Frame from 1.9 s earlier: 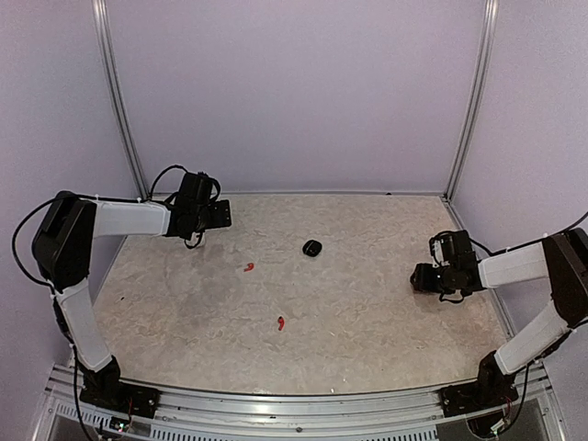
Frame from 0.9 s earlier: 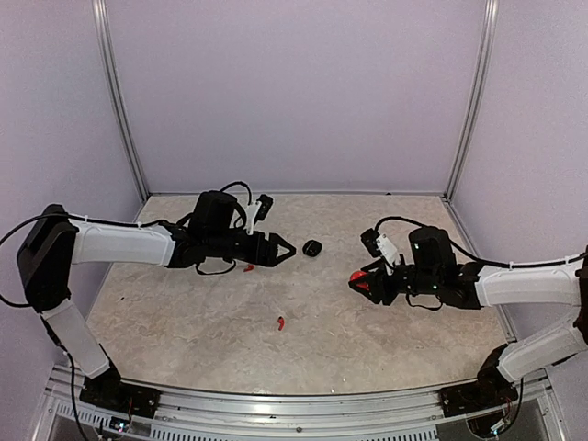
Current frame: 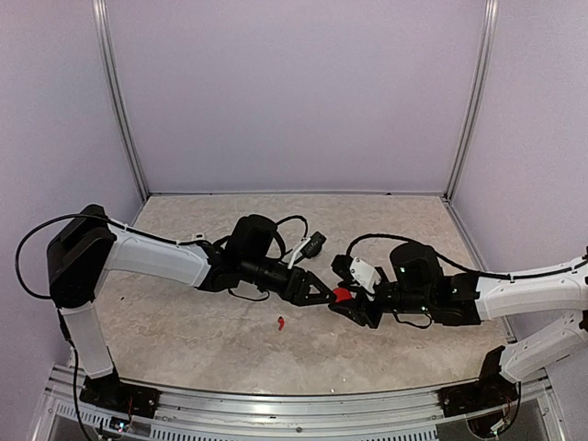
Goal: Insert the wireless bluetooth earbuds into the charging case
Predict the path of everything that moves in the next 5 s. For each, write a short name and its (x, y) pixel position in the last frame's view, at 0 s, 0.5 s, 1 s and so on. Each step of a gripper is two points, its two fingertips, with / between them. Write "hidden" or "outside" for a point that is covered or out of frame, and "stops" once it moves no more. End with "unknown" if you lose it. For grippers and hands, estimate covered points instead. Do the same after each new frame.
red charging case: (341, 297) (337, 295) (333, 282) (337, 259) (340, 259) (340, 259) (334, 267) (330, 272) (331, 269) (333, 263) (334, 262)
robot's left gripper: (326, 295)/(334, 299) (334, 298)/(336, 299) (325, 275)/(327, 278) (331, 252)/(331, 259) (335, 255)/(336, 263) (336, 254)/(336, 264) (328, 255)/(331, 275) (329, 261)/(331, 272) (330, 256)/(331, 265) (330, 250)/(331, 258) (331, 250)/(332, 258)
robot's right gripper: (331, 307)/(340, 288) (328, 309)/(339, 285) (349, 293)/(370, 249) (343, 298)/(349, 265) (342, 287)/(342, 264) (339, 277)/(339, 266) (335, 284)/(335, 274) (330, 290)/(330, 280) (328, 288)/(328, 272) (329, 284)/(329, 268) (329, 284)/(329, 267)

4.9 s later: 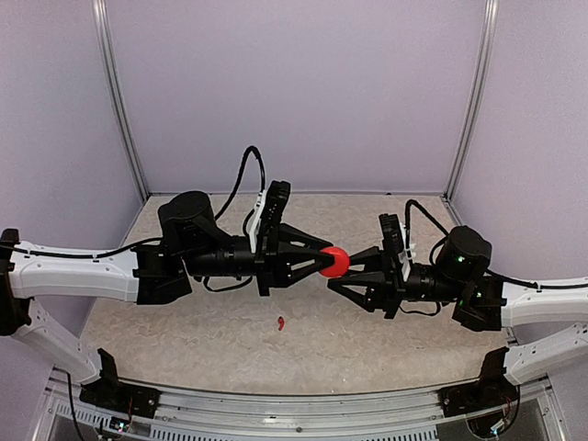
red charging case: (334, 262) (334, 264) (334, 267) (332, 268) (332, 269) (340, 269) (343, 277) stops
red earbud: (280, 322) (280, 322) (280, 322) (280, 322) (280, 322) (280, 322) (280, 322) (280, 322) (280, 322) (280, 324) (281, 310)
robot's left gripper: (331, 249)/(332, 257) (332, 251)/(333, 259) (332, 248)/(334, 263) (327, 244)/(331, 261) (317, 232)/(323, 247) (273, 231)/(285, 240) (262, 292)/(274, 298) (277, 307)/(286, 313) (280, 312)/(288, 318) (281, 319)/(287, 324) (283, 312)/(287, 315)
robot's right gripper: (329, 284)/(329, 267) (329, 283)/(329, 267) (329, 280)/(329, 271) (328, 284)/(328, 275) (329, 289)/(329, 279) (336, 289)/(337, 279) (340, 294)/(341, 285) stops

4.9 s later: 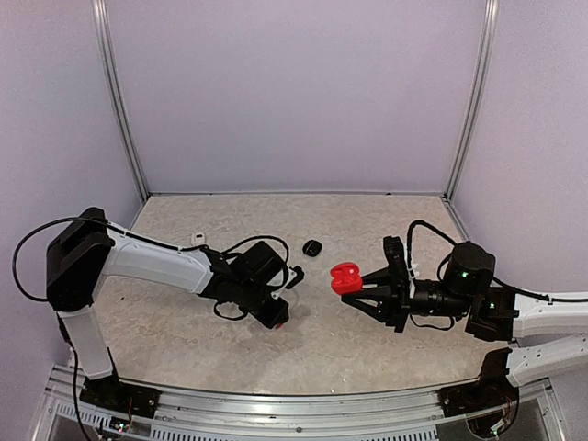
red charging case: (345, 278) (344, 269) (343, 259) (342, 247) (359, 236) (388, 232) (401, 230) (406, 231) (406, 234) (401, 237) (397, 239)
red earbud: (279, 323) (285, 275) (294, 238) (315, 273) (328, 337) (323, 331) (323, 331) hidden hidden hidden (260, 365)
robot's left gripper: (282, 316)/(286, 319) (285, 232)/(289, 235) (287, 214)/(292, 221) (309, 229)/(314, 238) (294, 236)/(307, 251) (322, 288)/(333, 302) (327, 313)/(337, 323) (323, 323)/(331, 331) (317, 330)/(320, 334) (264, 358)/(268, 364) (263, 358)/(270, 367)
robot's right gripper: (344, 295)/(345, 286) (346, 286)/(348, 276) (336, 275)/(338, 265) (331, 267)/(333, 256) (355, 251)/(359, 242) (382, 244)/(387, 239) (394, 242)/(400, 238) (400, 244)/(406, 240) (400, 245)/(406, 240) (392, 250)/(397, 245) (389, 251)/(395, 247)

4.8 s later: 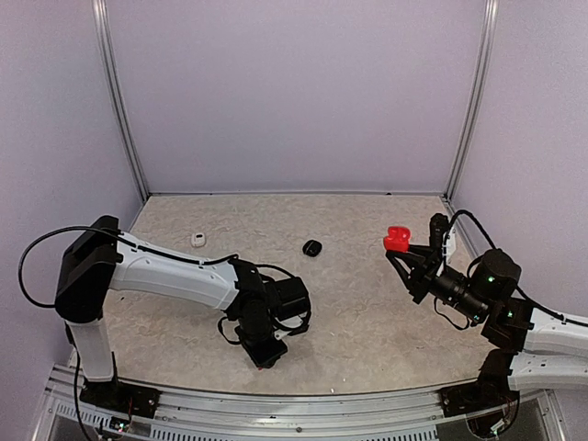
red charging case: (397, 239) (397, 239) (385, 245) (373, 250) (360, 256) (357, 257) (356, 257) (358, 255) (358, 253) stops
red earbud: (261, 366) (259, 365) (287, 325) (316, 285) (344, 244) (350, 245) stops
robot's left gripper: (263, 358)/(270, 366) (263, 358)/(268, 364) (290, 313)/(294, 317) (322, 232)/(327, 238) (342, 239)/(347, 245) (347, 241)/(352, 248) (353, 243)/(358, 250) (351, 241)/(356, 248) (354, 245)/(358, 251) (352, 245)/(360, 256) (340, 240)/(356, 262)
robot's right gripper: (389, 251)/(395, 247) (389, 251)/(395, 247) (383, 255)/(388, 249) (364, 265)/(367, 257) (355, 274)/(356, 264) (351, 275)/(352, 265) (349, 273)/(350, 263) (351, 271)/(352, 261) (351, 269)/(353, 259) stops

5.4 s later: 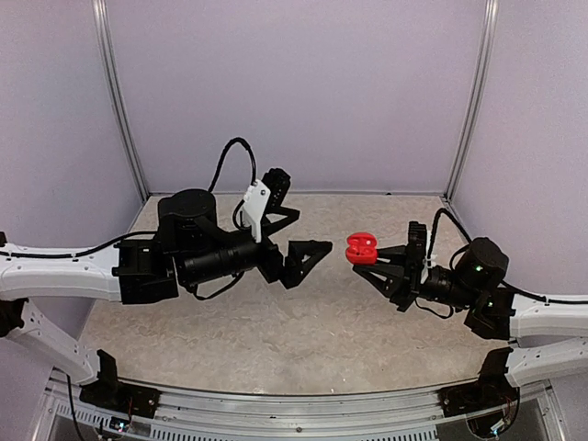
red charging case: (361, 248) (365, 251) (364, 253) (365, 253) (366, 253) (367, 253) (369, 255) (371, 255) (372, 254) (372, 252) (368, 243)
red earbud: (355, 248) (358, 251) (358, 253) (358, 253) (359, 253) (361, 253) (362, 255) (364, 255) (366, 254) (366, 252) (362, 241)
red earbud: hidden (249, 267) (249, 267) (249, 267) (250, 271) (254, 284) hidden hidden hidden hidden hidden
robot's left gripper: (298, 215)/(330, 245) (246, 221)/(272, 228) (249, 260)/(263, 265) (244, 261)/(257, 266) (250, 265)/(256, 267) (269, 304)/(274, 306) (269, 343)/(274, 348) (266, 340)/(272, 349) (265, 343)/(268, 349) (279, 307)/(282, 311) (303, 223)/(307, 226)
robot's right gripper: (355, 266)/(358, 256) (359, 268)/(361, 259) (359, 270)/(361, 261) (359, 271)/(362, 262) (360, 270)/(363, 261) (361, 270)/(364, 261) (362, 272)/(365, 263) (365, 271)/(368, 262) (366, 271)/(369, 262) (367, 270)/(371, 261) (361, 257)/(365, 248)

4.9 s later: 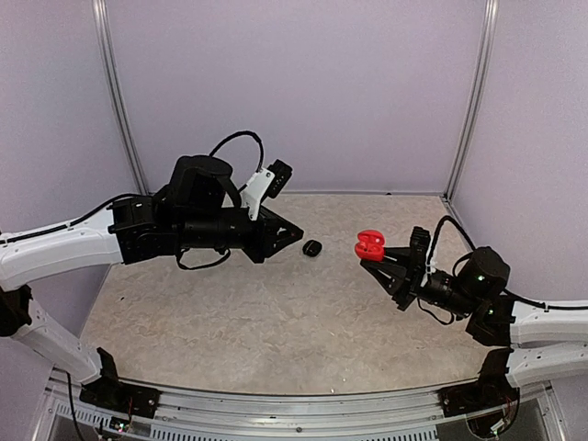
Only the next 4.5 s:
red charging case: (369, 245) (364, 232) (359, 221) (358, 217) (358, 216) (359, 216) (360, 214) (362, 216) (378, 218) (394, 225)
red earbud: (363, 244) (357, 230) (353, 220) hidden hidden hidden hidden (356, 216) (373, 216) (388, 223)
robot's left gripper: (297, 232)/(301, 235) (330, 199)/(333, 202) (348, 208)/(351, 210) (353, 213)/(356, 215) (351, 210)/(354, 211) (351, 210)/(354, 211) (348, 207)/(354, 208) (346, 207)/(354, 208) (304, 247)/(320, 256) (310, 371)/(323, 386)
robot's right gripper: (363, 260)/(367, 251) (354, 248)/(360, 239) (348, 234)/(354, 226) (346, 229)/(353, 222) (346, 229)/(353, 221) (347, 228)/(354, 221) (349, 226)/(356, 219) (350, 226)/(357, 219) (371, 228)/(378, 222) (386, 239)/(393, 234)

